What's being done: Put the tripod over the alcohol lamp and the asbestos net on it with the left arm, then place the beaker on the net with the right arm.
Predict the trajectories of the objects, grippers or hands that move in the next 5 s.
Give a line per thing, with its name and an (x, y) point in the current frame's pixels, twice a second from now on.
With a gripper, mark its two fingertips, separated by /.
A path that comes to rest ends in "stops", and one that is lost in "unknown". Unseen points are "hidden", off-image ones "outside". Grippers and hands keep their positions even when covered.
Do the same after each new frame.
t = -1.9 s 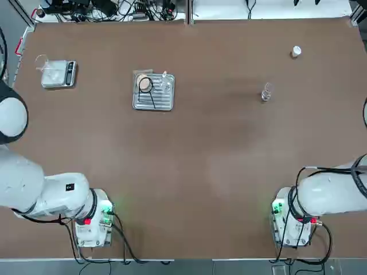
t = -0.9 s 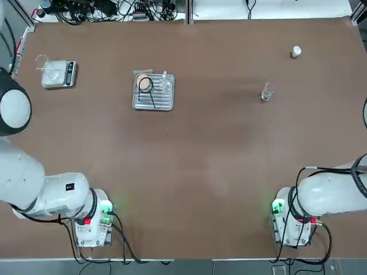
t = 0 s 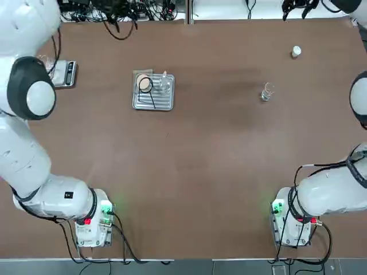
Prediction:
left gripper: (119, 32)/(137, 29) (147, 50)/(165, 46) (155, 66)/(170, 63) (157, 73)/(171, 70) (158, 78)/(171, 76) (159, 78)/(170, 77) (159, 79)/(169, 78) (160, 79)/(169, 78) (162, 79)/(168, 78) (162, 78)/(167, 77) (162, 74)/(167, 73)
right gripper: (284, 21)/(303, 18) (285, 26)/(299, 19) (298, 26)/(300, 23) (294, 38)/(298, 31) (290, 49)/(294, 39) (286, 57)/(288, 45) (281, 65)/(283, 51) (281, 74)/(282, 59) (281, 84)/(282, 68) (280, 91)/(280, 74) (279, 95)/(279, 77)

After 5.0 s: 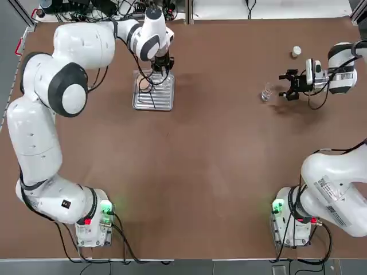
glass alcohol lamp: (165, 80) (171, 68) (191, 85) (194, 89) (197, 94) (199, 98) stops
left gripper: (162, 74)/(167, 73) (168, 66)/(174, 65) (189, 81)/(194, 80) (191, 86)/(198, 85) (194, 91)/(201, 90) (196, 94)/(204, 92) (193, 87)/(205, 84) (169, 81)/(181, 79) (145, 76)/(158, 74) (131, 78)/(143, 75) (133, 87)/(144, 84)
right gripper: (279, 95)/(279, 77) (278, 96)/(278, 80) (276, 96)/(277, 79) (276, 94)/(276, 77) (275, 92)/(275, 75) (274, 90)/(274, 74) (273, 92)/(274, 76) (272, 95)/(273, 78) (272, 98)/(272, 80) (271, 99)/(270, 82) (269, 100)/(269, 84)

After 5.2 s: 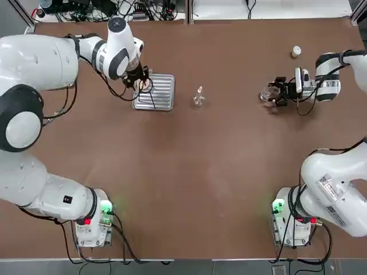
black wire tripod: (146, 91) (146, 91) (146, 91) (146, 90) (146, 89) (150, 85) (169, 70) (190, 75) (198, 83) (201, 88) (201, 90)
left gripper: (134, 90)/(144, 87) (136, 93)/(142, 91) (138, 93)/(141, 92) (138, 90)/(141, 89) (138, 87)/(141, 86) (142, 82)/(145, 81) (162, 66)/(166, 65) (183, 72)/(187, 70) (192, 80)/(196, 79) (196, 86)/(199, 85) (196, 88)/(200, 87)

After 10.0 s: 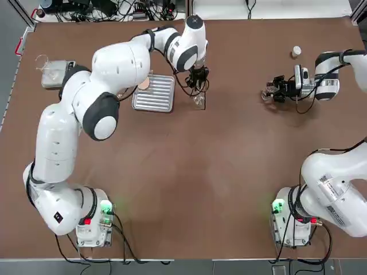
left gripper: (194, 89)/(203, 87) (193, 86)/(203, 83) (170, 64)/(181, 61) (147, 41)/(159, 38) (136, 42)/(146, 38) (128, 50)/(136, 44) (125, 57)/(131, 50) (129, 66)/(133, 60) (133, 75)/(137, 70) (135, 75)/(137, 71) (136, 73)/(138, 71)

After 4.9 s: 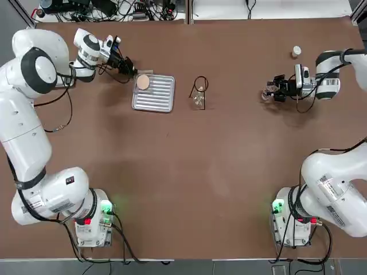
square asbestos net: (143, 82) (144, 81) (146, 74) (155, 61) (177, 66) (200, 70) (201, 81) stops
small glass beaker: (268, 92) (268, 92) (268, 92) (268, 92) (268, 91) (268, 90) (267, 86) (264, 82) (260, 76) (257, 71) (257, 69)
left gripper: (136, 73)/(138, 71) (136, 72)/(138, 70) (137, 65)/(139, 62) (147, 51)/(148, 49) (169, 55)/(170, 53) (191, 60)/(192, 57) (193, 70)/(194, 68) (192, 72)/(193, 69) (191, 74)/(193, 70) (188, 76)/(193, 68) (182, 70)/(189, 56)
right gripper: (267, 94)/(267, 84) (267, 94)/(267, 84) (267, 94)/(267, 84) (267, 93)/(267, 83) (266, 93)/(267, 82) (266, 92)/(267, 82) (265, 88)/(265, 78) (263, 85)/(263, 74) (259, 78)/(258, 68) (256, 73)/(256, 64) (255, 71)/(255, 61)

